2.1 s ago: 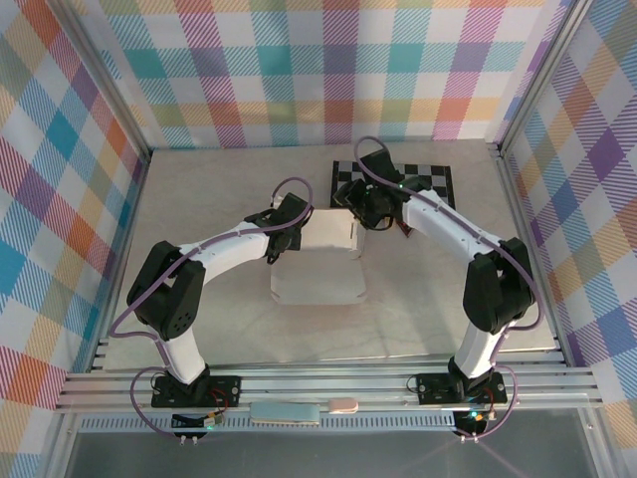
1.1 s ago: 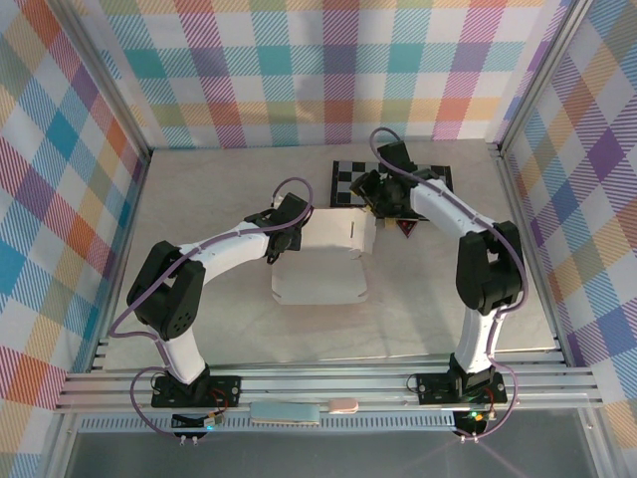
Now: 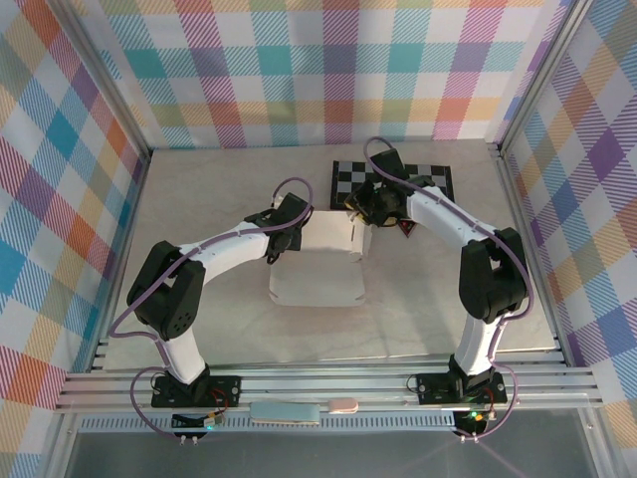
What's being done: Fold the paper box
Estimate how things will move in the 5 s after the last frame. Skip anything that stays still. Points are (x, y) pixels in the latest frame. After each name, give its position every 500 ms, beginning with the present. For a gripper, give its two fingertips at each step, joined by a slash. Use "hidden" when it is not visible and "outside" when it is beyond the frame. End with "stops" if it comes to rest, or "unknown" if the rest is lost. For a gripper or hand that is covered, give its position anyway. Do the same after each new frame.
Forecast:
pink and white paper box: (320, 256) (321, 254) (321, 254) (321, 254) (321, 252) (321, 249) (321, 250) (327, 220) (340, 212) (347, 214) (346, 215)
robot's left gripper: (280, 234)/(281, 234) (280, 234)/(281, 234) (281, 234)/(281, 234) (280, 234)/(281, 234) (281, 233)/(281, 233) (280, 233)/(280, 233) (280, 233)/(280, 233) (276, 208)/(277, 208) (300, 202)/(301, 202) (310, 212)/(310, 212) (310, 210)/(310, 210)
robot's right gripper: (349, 206)/(356, 214) (353, 206)/(360, 216) (350, 240)/(360, 248) (351, 245)/(364, 253) (353, 249)/(362, 255) (347, 238)/(354, 243) (341, 239)/(348, 244) (356, 186)/(368, 192) (397, 185)/(403, 191) (393, 181)/(397, 185) (380, 185)/(385, 187)

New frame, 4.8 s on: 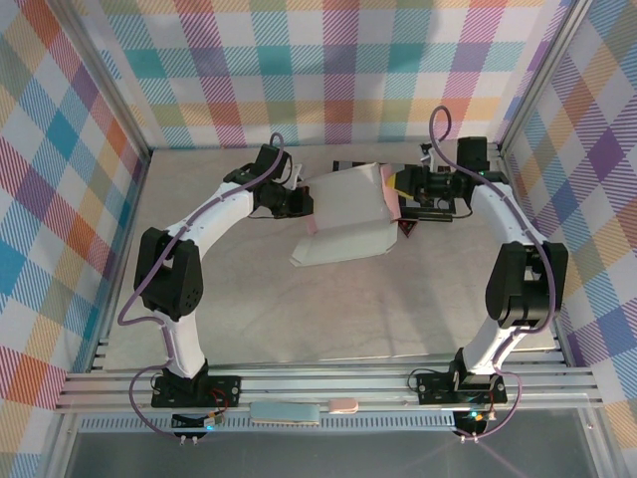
pink and white paper box: (348, 214) (343, 217) (344, 220) (346, 222) (348, 224) (350, 225) (351, 226) (352, 229) (345, 240) (340, 248) (339, 248)
robot's left gripper: (310, 211)/(311, 210) (308, 211)/(308, 211) (307, 215)/(308, 215) (307, 216)/(307, 216) (307, 216)/(308, 216) (311, 218)/(311, 218) (310, 219)/(310, 219) (311, 220)/(312, 220) (310, 220)/(310, 220) (305, 240)/(306, 240) (304, 239)/(307, 239)
robot's right gripper: (386, 185)/(390, 188) (374, 190)/(381, 192) (370, 196)/(380, 196) (370, 203)/(380, 200) (379, 201)/(380, 200) (382, 201)/(383, 201) (380, 205)/(383, 205) (387, 205)/(387, 205) (386, 208)/(386, 208) (378, 233)/(378, 233) (378, 236)/(378, 236)

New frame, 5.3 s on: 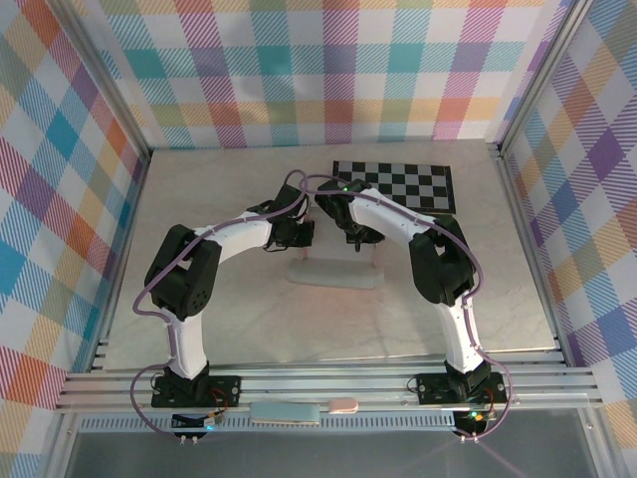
robot's left gripper: (305, 238)/(305, 238) (299, 237)/(302, 237) (296, 237)/(297, 237) (294, 237)/(295, 237) (288, 238)/(300, 238) (294, 233)/(303, 232) (300, 233)/(303, 233) (295, 234)/(301, 235) (289, 230)/(306, 229) (269, 213)/(287, 209) (259, 192)/(278, 187)
robot's right gripper: (378, 236)/(378, 236) (375, 236)/(375, 236) (372, 236)/(373, 236) (370, 236)/(370, 236) (374, 239)/(374, 239) (374, 239)/(374, 239) (374, 239)/(374, 239) (374, 240)/(374, 240) (376, 243)/(377, 243) (380, 247)/(380, 247) (365, 274)/(365, 274)

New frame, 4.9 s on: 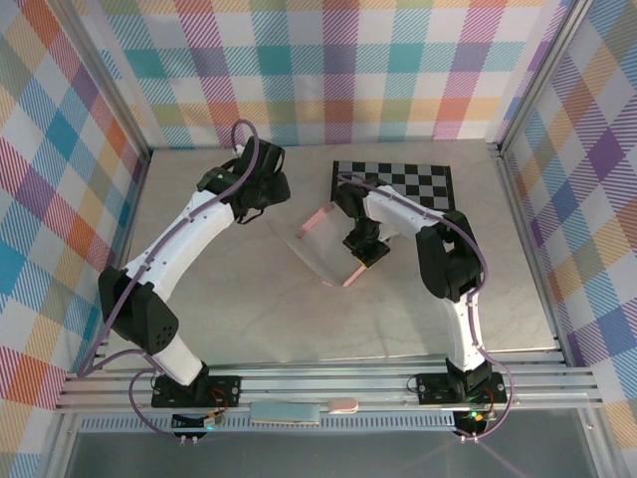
robot's left gripper: (259, 193)/(278, 188) (260, 192)/(279, 188) (267, 195)/(287, 191) (236, 235)/(242, 231) (281, 250)/(283, 248) (294, 247)/(295, 245) (296, 241)/(297, 240) (289, 233)/(290, 232) (291, 231)/(291, 231) (292, 229)/(292, 228) (294, 224)/(294, 224)
robot's right gripper: (367, 265)/(367, 265) (354, 279)/(357, 288) (358, 240)/(370, 261) (366, 234)/(379, 239) (358, 238)/(367, 241) (348, 241)/(351, 241) (345, 244)/(350, 244) (344, 219)/(357, 221) (338, 220)/(349, 222) (337, 220)/(343, 221) (334, 226)/(339, 227)

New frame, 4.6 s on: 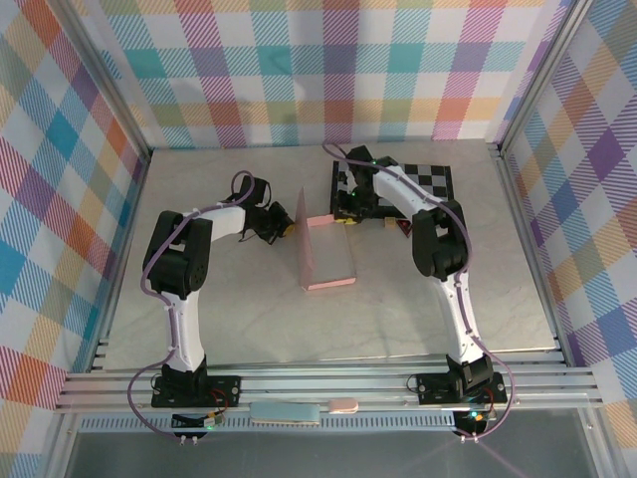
pink and white paper box: (323, 247) (315, 246) (311, 247) (310, 248) (310, 248) (311, 250) (315, 253) (323, 256) (330, 259) stops
robot's left gripper: (293, 228)/(293, 228) (294, 224)/(294, 224) (292, 228)/(294, 224) (272, 228)/(279, 221) (269, 210)/(282, 205) (277, 222)/(288, 223) (300, 223)/(300, 223) (322, 224)/(322, 225) (327, 195)/(337, 210) (270, 236)/(287, 243) (279, 248)/(290, 251)
robot's right gripper: (337, 221)/(342, 222) (334, 226)/(339, 227) (334, 235)/(349, 238) (347, 224)/(360, 228) (328, 187)/(343, 188) (337, 198)/(351, 199) (380, 200)/(393, 205) (382, 230)/(399, 230) (373, 231)/(390, 225) (365, 227)/(378, 221) (363, 227)/(373, 222)

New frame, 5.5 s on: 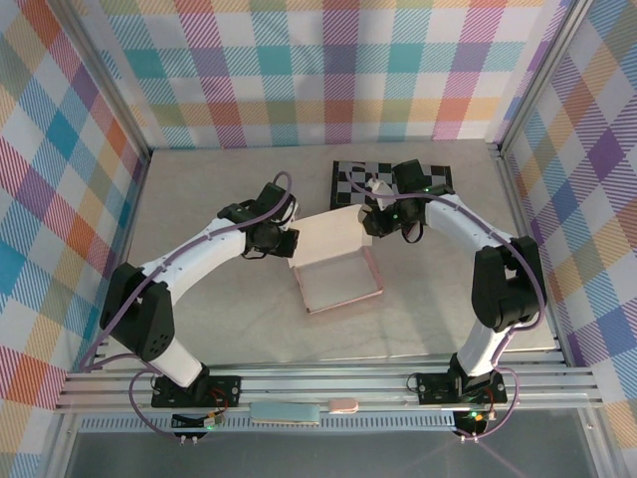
pink and white paper box: (333, 258) (330, 250) (323, 237) (316, 224) (316, 232) (316, 239) (319, 244) (320, 250) (323, 264) (323, 277) (321, 289)
robot's left gripper: (286, 246)/(288, 247) (289, 237)/(289, 238) (290, 218)/(290, 218) (282, 220)/(282, 220) (280, 226)/(280, 226) (280, 235)/(280, 234) (282, 236)/(283, 236) (284, 243)/(284, 243) (286, 253)/(287, 253) (284, 268)/(291, 268) (279, 282)/(289, 282)
robot's right gripper: (365, 228)/(368, 227) (363, 225)/(363, 225) (361, 211)/(361, 211) (350, 219)/(350, 219) (348, 219)/(348, 219) (345, 228)/(351, 228) (345, 225)/(365, 233) (358, 204)/(376, 221) (358, 231)/(373, 247) (358, 250)/(368, 261) (356, 264)/(364, 272)

